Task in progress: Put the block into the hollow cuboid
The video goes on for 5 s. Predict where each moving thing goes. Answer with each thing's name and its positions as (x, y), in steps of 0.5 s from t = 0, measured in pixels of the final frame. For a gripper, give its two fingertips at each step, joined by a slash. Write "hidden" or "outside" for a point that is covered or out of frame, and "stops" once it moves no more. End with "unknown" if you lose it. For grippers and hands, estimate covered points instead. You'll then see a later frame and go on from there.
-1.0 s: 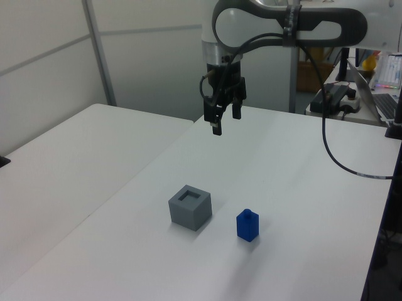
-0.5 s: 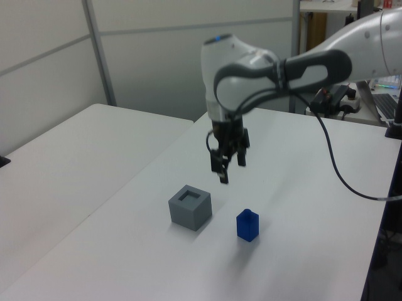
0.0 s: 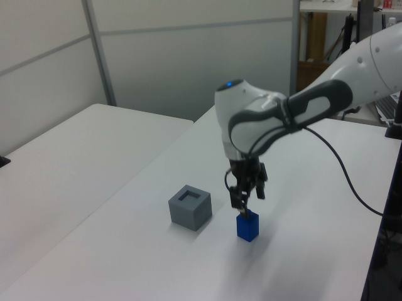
blue block with knob: (247, 226) (247, 226) (248, 226) (248, 226) (246, 221) (220, 171) (194, 176) (190, 182) (191, 187) (190, 191) (190, 193)
gripper: (258, 198)/(243, 215) (263, 208)/(248, 226) (261, 210)/(247, 225) (255, 210)/(242, 224) (249, 211)/(241, 221) (224, 161)/(216, 170) (198, 167)/(190, 175) (195, 172)/(186, 181) (196, 177)/(186, 186) (196, 184)/(186, 193) (205, 167)/(186, 182)

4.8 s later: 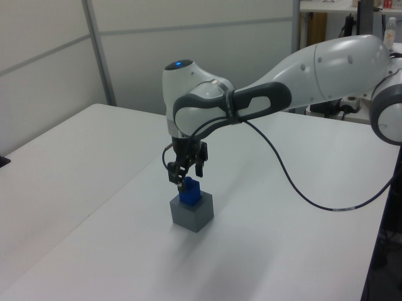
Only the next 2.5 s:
gripper: (198, 178)/(182, 191) (225, 137)/(206, 152) (238, 126)/(219, 141) (244, 118)/(224, 132) (256, 110)/(237, 125) (255, 111)/(238, 125)

